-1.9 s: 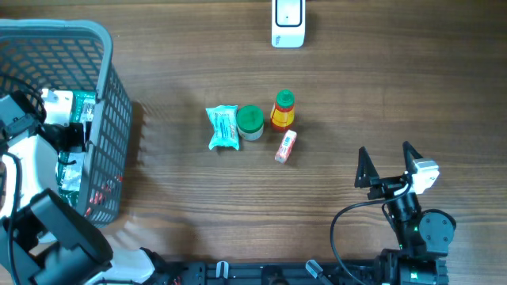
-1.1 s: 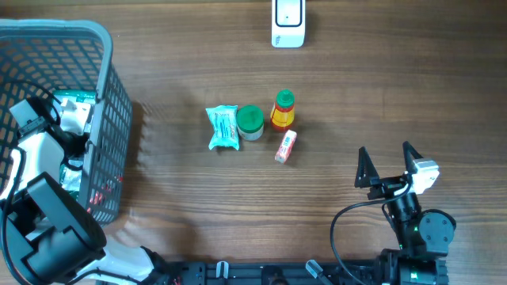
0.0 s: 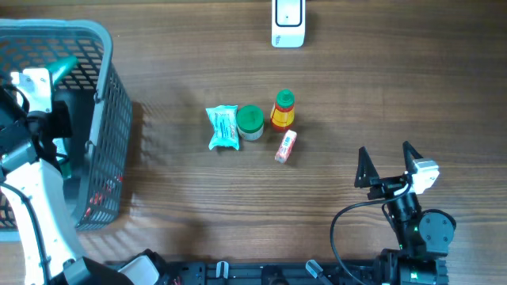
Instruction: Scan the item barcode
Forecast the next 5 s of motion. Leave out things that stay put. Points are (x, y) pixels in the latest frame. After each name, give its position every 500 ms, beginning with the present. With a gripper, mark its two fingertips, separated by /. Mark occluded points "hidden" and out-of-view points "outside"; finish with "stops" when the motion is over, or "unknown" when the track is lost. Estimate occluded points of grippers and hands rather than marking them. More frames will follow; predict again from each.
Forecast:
large flat green package: (62, 117) (53, 117) (32, 123) (70, 70) (164, 88) (255, 108) (331, 116) (325, 127) (318, 139) (315, 143) (315, 143)
robot's left gripper: (50, 105)/(50, 105) (56, 95)/(56, 95) outside (43, 65)/(43, 65) (151, 95)/(151, 95) (239, 101)/(239, 101) (325, 110)/(326, 110) (324, 119)/(326, 120) (323, 124)/(344, 133) (279, 123)/(313, 134) (92, 55)/(147, 39)

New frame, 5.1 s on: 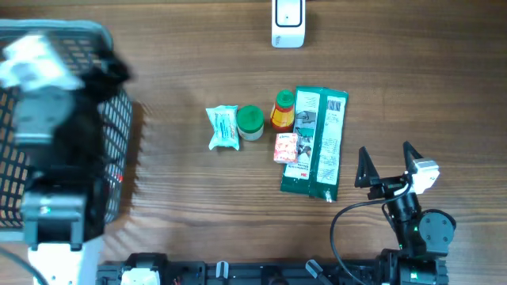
red stick sachet: (103, 194) (103, 194) (103, 194) (103, 194) (99, 190) (96, 186) (94, 184) (92, 184) (96, 183) (101, 181) (86, 159)
robot's left gripper: (36, 61)/(87, 31) outside/(18, 87) (61, 192)/(35, 157) (93, 208)/(66, 183) (101, 216)/(80, 193) (84, 198)/(63, 168) (83, 199)/(70, 171) (85, 198)/(81, 173) (89, 187)/(88, 183) (107, 193)/(107, 193) (110, 160)/(110, 160)

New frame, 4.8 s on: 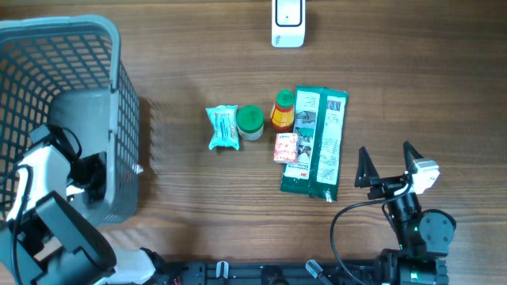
grey plastic basket: (67, 123) (67, 121) (67, 120) (67, 120) (67, 120) (66, 125) (63, 131) stops
red stick sachet: (105, 180) (57, 129) (53, 104) (115, 118) (172, 132) (172, 142) (178, 150) (218, 158) (272, 166) (262, 184) (258, 191)
robot's left gripper: (124, 183)/(124, 183) (61, 136)/(61, 136) (32, 65)/(32, 65) (195, 91)/(196, 91) (173, 130)/(174, 130) (145, 158)/(145, 158) (148, 160)/(148, 160) (220, 153)/(221, 152) (269, 168)/(270, 167) (267, 177)/(269, 171) (223, 145)/(256, 116)

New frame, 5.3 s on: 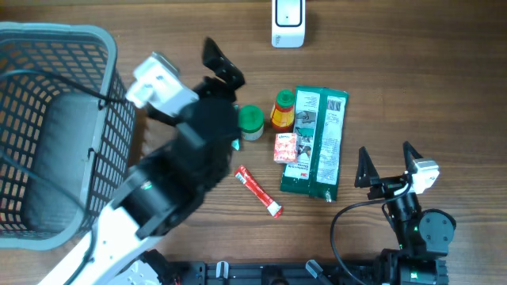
robot's left gripper: (167, 73)/(209, 40) (128, 145)/(181, 144) (159, 197)/(200, 183) (158, 187)/(197, 172) (167, 183)/(210, 172) (169, 184)/(211, 174) (132, 188)/(167, 161) stops
robot's right gripper: (362, 148)/(402, 143) (362, 148)/(402, 143) (368, 145)/(396, 146) (365, 145)/(379, 159) (353, 150)/(364, 168) (351, 151)/(362, 168) (347, 155)/(360, 170) (342, 144)/(361, 160) (323, 128)/(342, 136) (268, 108)/(298, 96) (269, 99)/(290, 93)

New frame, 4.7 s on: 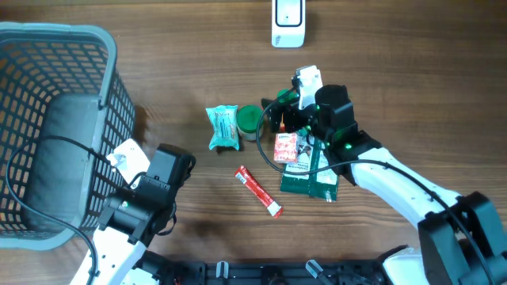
red sauce bottle with green cap: (283, 111) (277, 118) (295, 131) (321, 126) (324, 121) (323, 120) (322, 124) (318, 135) (315, 130) (312, 124) (292, 117)
small pink and white pack: (286, 148) (284, 151) (286, 159) (287, 162) stops
jar with green lid: (250, 123) (242, 126) stops
robot's right gripper: (264, 100)/(296, 89) (270, 98)/(285, 94) (285, 113)/(299, 107) (321, 117)/(343, 116) (311, 108)/(342, 125) (303, 110)/(328, 131) (309, 132)/(329, 142) (309, 135)/(340, 135) (304, 135)/(328, 147) (309, 152)/(323, 155) (284, 140)/(292, 138)

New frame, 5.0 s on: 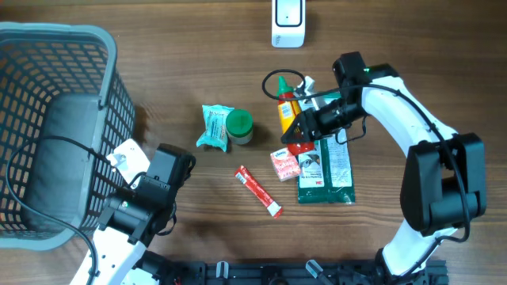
red sauce bottle with green cap: (292, 117) (283, 109) (299, 114) (308, 126) (327, 70) (319, 33) (304, 11) (298, 1) hidden (329, 10) (458, 21)
robot's right gripper: (284, 140)/(292, 138) (276, 133)/(279, 128) (289, 148)/(290, 134) (300, 166)/(301, 146) (310, 98)/(328, 83) (312, 43)/(334, 31) (311, 28)/(327, 13) (306, 5)/outside outside (319, 5)/outside (491, 35)/outside

